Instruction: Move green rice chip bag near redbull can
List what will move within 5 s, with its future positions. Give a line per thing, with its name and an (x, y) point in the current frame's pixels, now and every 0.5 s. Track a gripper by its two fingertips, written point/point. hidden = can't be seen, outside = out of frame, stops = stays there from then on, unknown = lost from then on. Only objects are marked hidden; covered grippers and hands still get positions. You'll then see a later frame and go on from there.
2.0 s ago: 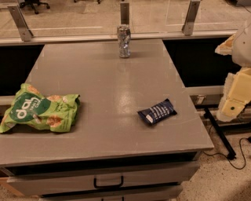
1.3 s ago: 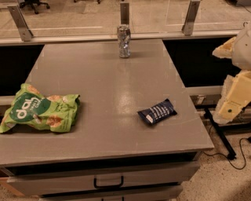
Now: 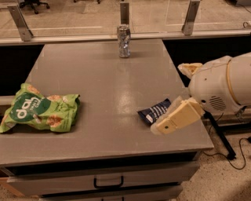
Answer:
green rice chip bag: (40, 110) (40, 110) (40, 110) (40, 110) (40, 110) (40, 110) (40, 110) (40, 110) (40, 110) (34, 108) (30, 107)
robot gripper: (154, 130)/(179, 67) (150, 132)/(179, 70) (151, 141)/(186, 75) (165, 156)/(194, 79) (167, 170)/(190, 87) (156, 164)/(180, 86) (123, 145)/(150, 82) (94, 127)/(122, 77) (74, 116)/(102, 72) (69, 113)/(95, 72) (58, 120)/(84, 77)

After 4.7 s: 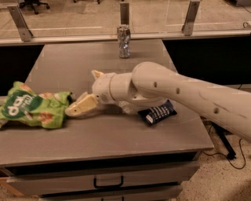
green rice chip bag: (32, 107) (29, 107) (27, 106) (27, 106) (27, 106) (27, 106) (26, 107) (24, 107) stops
robot gripper: (67, 112)/(93, 72) (54, 124)/(79, 80) (40, 135)/(65, 88) (39, 134)/(64, 86) (34, 131)/(59, 81) (29, 128)/(54, 78) (27, 128)/(51, 82) (27, 128)/(47, 88) (26, 124)/(43, 93) stops

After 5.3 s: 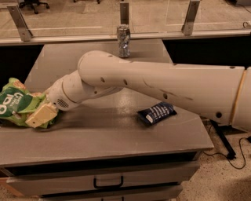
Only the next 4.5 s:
green rice chip bag: (24, 106) (24, 106) (24, 106) (25, 105) (44, 95) (69, 84) (91, 78) (101, 76) (115, 80) (126, 83)
robot gripper: (27, 123)/(42, 95) (28, 123)/(42, 95) (28, 123)/(42, 95) (29, 122)/(43, 95) (46, 109)/(60, 84) (70, 95)/(83, 72) (89, 89)/(102, 69) (96, 88)/(110, 67) (108, 85)/(125, 65) (118, 82)/(137, 63)

